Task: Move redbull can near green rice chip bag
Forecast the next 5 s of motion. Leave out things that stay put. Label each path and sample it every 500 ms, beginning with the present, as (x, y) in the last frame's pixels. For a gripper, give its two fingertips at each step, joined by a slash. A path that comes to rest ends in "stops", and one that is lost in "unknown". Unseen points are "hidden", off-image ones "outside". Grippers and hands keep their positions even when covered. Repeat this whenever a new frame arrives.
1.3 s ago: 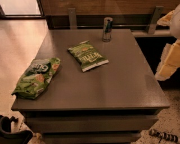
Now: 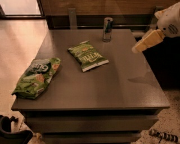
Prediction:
Red Bull can: (107, 30) (107, 30) (107, 30) (107, 30) (107, 30) (107, 30) (107, 30) (106, 30) (105, 30) (104, 30) (105, 27)
robot gripper with yellow fingers: (134, 51)/(134, 49) (123, 42)/(123, 40) (111, 33)/(113, 31) (109, 33)/(111, 30) (103, 33)/(106, 30) (98, 34)/(103, 30) (97, 34)/(102, 30) (98, 33)/(102, 29) (99, 32)/(102, 30) (98, 33)/(101, 30) (99, 30)/(102, 27)

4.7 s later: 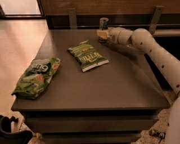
Red Bull can: (103, 30) (106, 26) (110, 21) (108, 24) (102, 31) (93, 34) (85, 39) (71, 54) (62, 65) (60, 72) (58, 75)
robot gripper with yellow fingers: (98, 33)/(100, 30) (100, 29)/(103, 26) (103, 24)/(105, 22) (100, 27)/(103, 24) (93, 35)/(98, 32) (85, 39)/(89, 34) (76, 45)/(81, 39) (61, 61)/(67, 54) (53, 72)/(58, 64) (51, 79)/(57, 70) (50, 82)/(55, 73)

